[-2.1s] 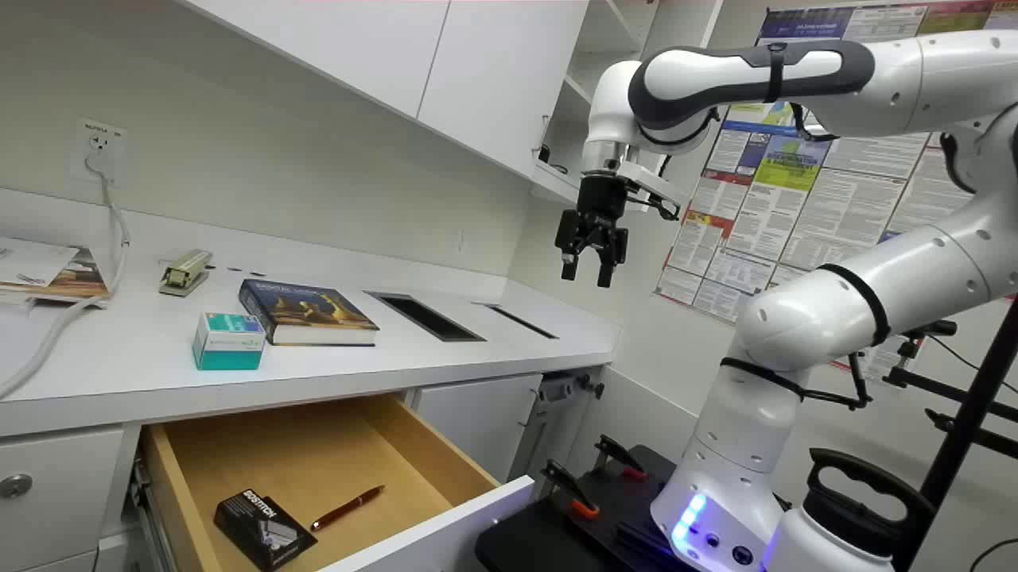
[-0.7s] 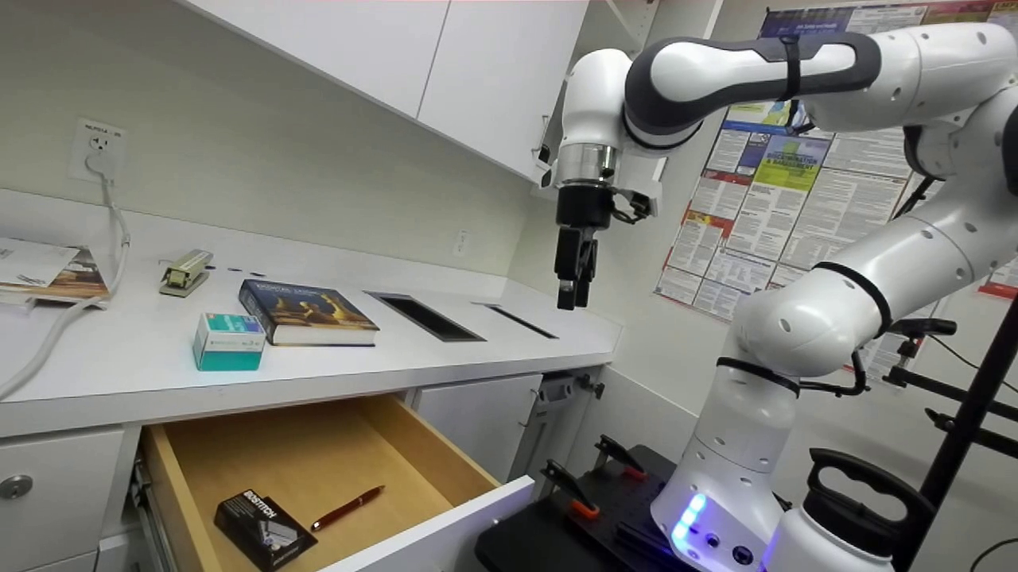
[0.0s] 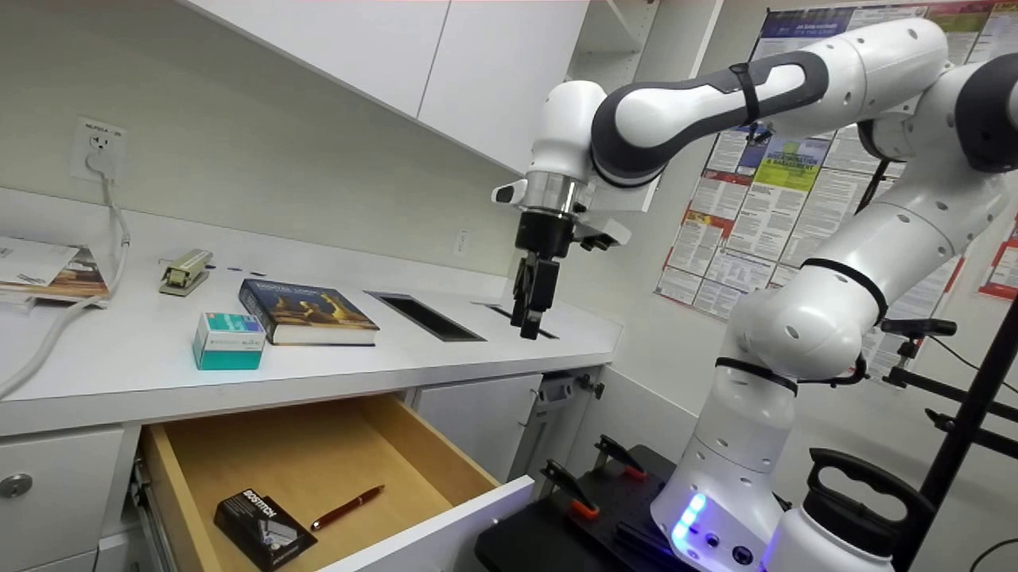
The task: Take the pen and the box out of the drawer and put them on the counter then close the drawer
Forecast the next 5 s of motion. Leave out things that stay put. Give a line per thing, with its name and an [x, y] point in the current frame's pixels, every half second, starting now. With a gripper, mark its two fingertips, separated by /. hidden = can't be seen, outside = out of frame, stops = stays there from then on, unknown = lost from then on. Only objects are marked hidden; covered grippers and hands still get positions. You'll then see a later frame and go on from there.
gripper: [516, 326]/[526, 337] [486, 353]/[508, 371] [469, 356]/[501, 375] [408, 396]/[447, 426] [370, 434]/[407, 468] [364, 441]/[401, 475] [360, 454]/[402, 487] [355, 475]/[401, 505] [350, 481]/[395, 511] [332, 485]/[377, 512] [321, 490]/[359, 513]

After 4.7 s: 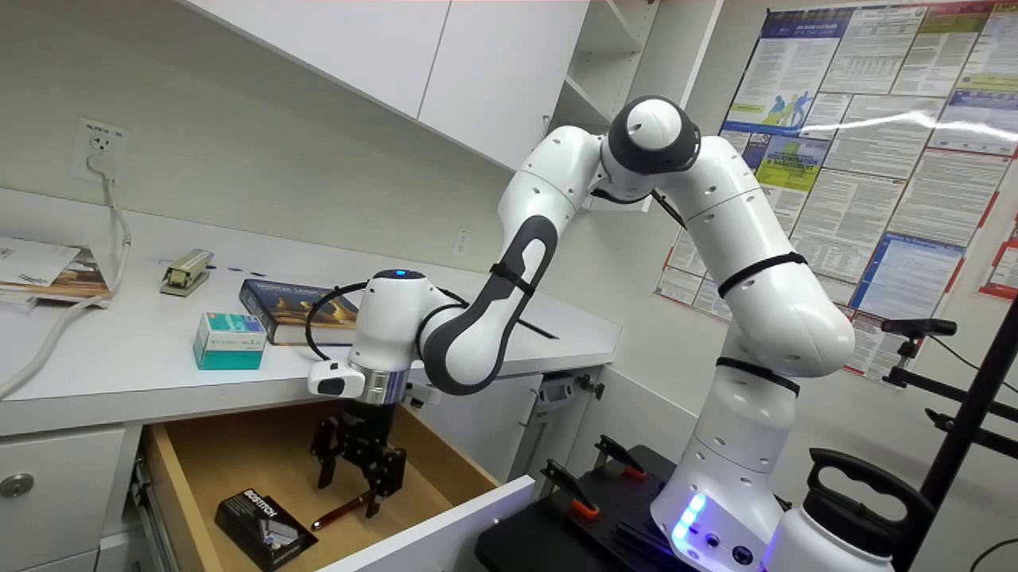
red pen: [347, 508] [342, 506] [341, 501] [360, 472] [403, 388] [425, 344] [431, 319] [430, 309] [409, 329] [389, 344] [387, 345]
gripper: [325, 485]/[370, 511] [324, 497]/[350, 513] [333, 502]/[339, 506] [354, 478]/[359, 483] [396, 392]/[400, 397] [422, 334]/[424, 339] [424, 316]/[424, 321] [428, 309]/[426, 312] [407, 327]/[403, 329] [402, 316]/[384, 321] [418, 279]/[390, 290]

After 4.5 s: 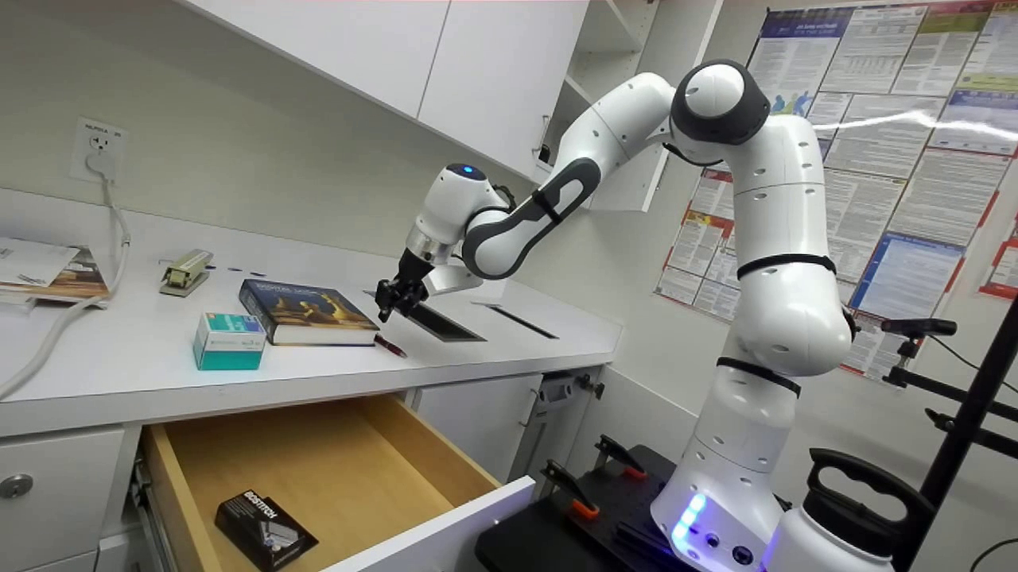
gripper: [402, 314]/[383, 319] [420, 279]/[392, 289] [433, 313]/[408, 327] [432, 327]/[409, 342] [410, 377]/[376, 393] [387, 442]/[348, 468] [340, 484]/[287, 522] [311, 491]/[250, 526] [297, 498]/[236, 534] [279, 512]/[241, 536] [273, 511]/[246, 528]

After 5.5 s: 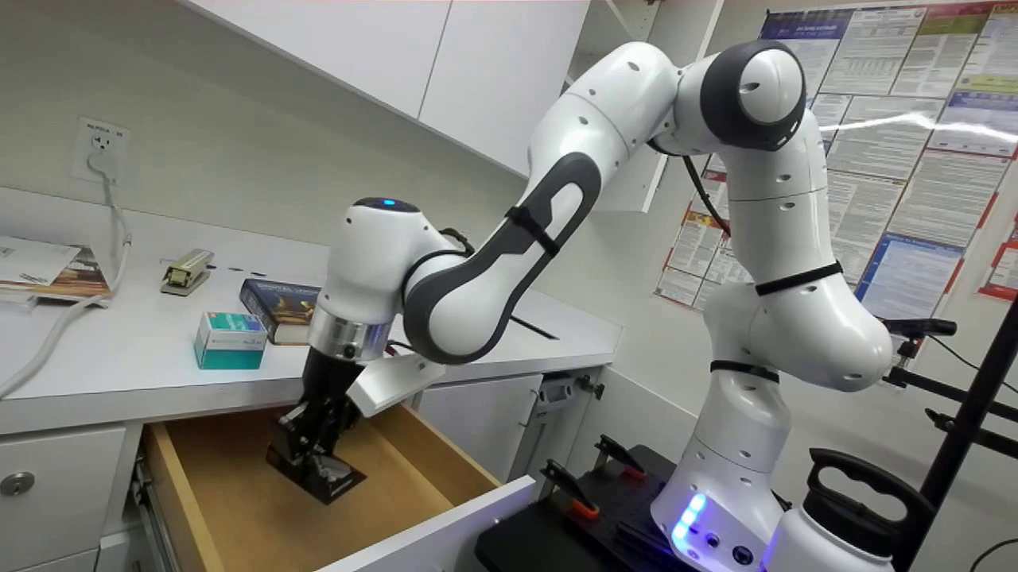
black staples box: [315, 467] [400, 385] [437, 313] [433, 313] [428, 295] [419, 287] [402, 298] [388, 311] [382, 323] stops
gripper: [318, 459]/[294, 473] [405, 381]/[386, 390] [442, 310]/[425, 314] [439, 312]/[422, 315] [439, 278]/[422, 279] [421, 285]/[405, 284] [405, 295]/[390, 295] [394, 309]/[379, 310] [396, 307]/[366, 307] [398, 283]/[360, 281] [418, 280]/[376, 280]

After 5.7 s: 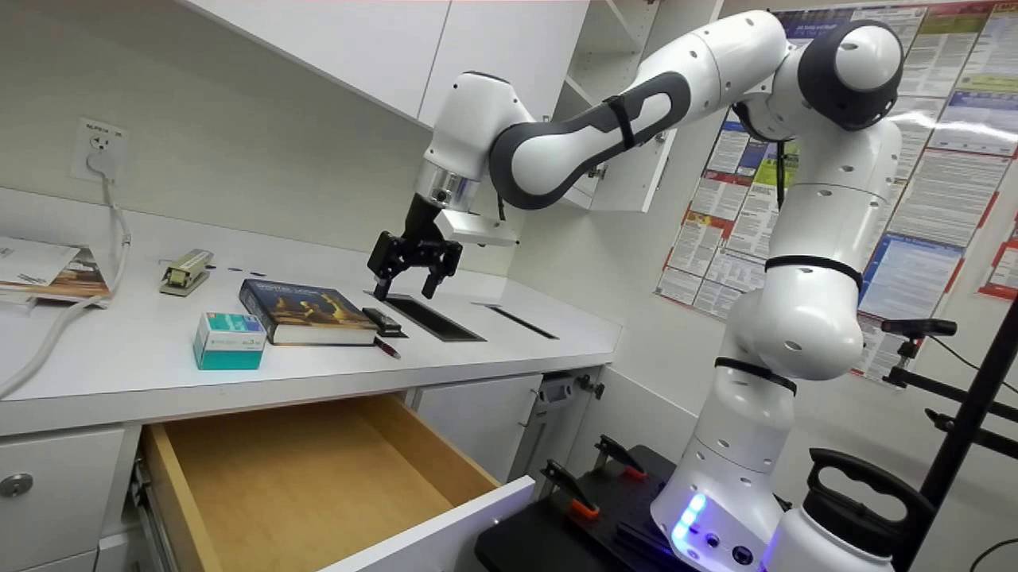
wooden drawer with white front: [326, 500] [326, 500] [326, 500] [326, 500] [326, 500] [326, 500] [326, 500] [326, 500] [326, 500] [325, 499] [304, 483]
gripper: [422, 295]/[379, 297] [409, 330]/[376, 352] [429, 377]/[426, 428] [428, 387]/[437, 448] [483, 475]/outside [481, 475]/outside [469, 517]/outside outside outside outside [329, 568]/[330, 569]

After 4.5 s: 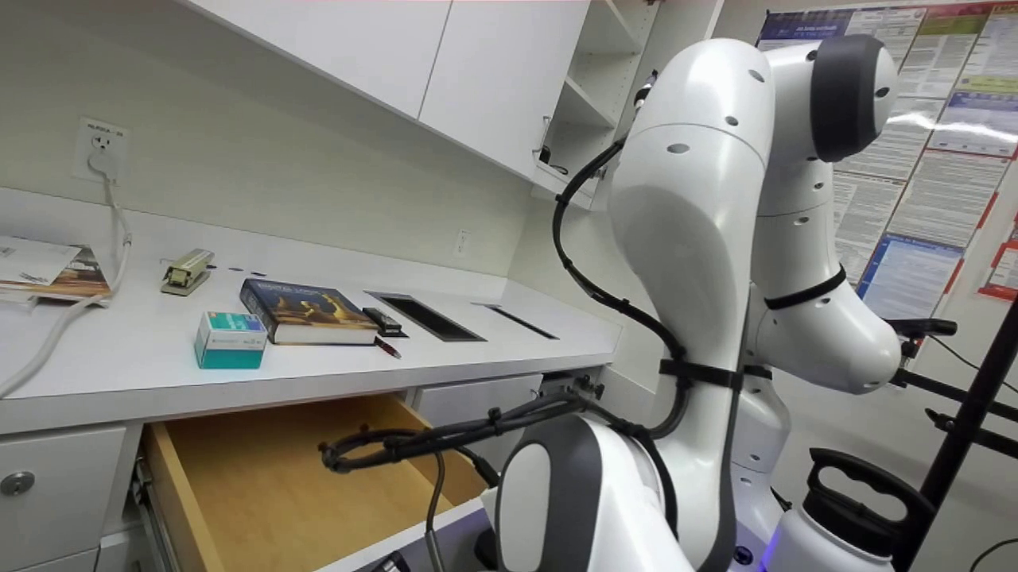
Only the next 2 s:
wooden drawer with white front: [324, 499] [302, 481] [272, 458] [258, 446] [247, 435]
gripper: outside [327, 564]/[327, 565] [293, 494]/[293, 494] [283, 437]/[283, 437] [291, 419]/[292, 420]

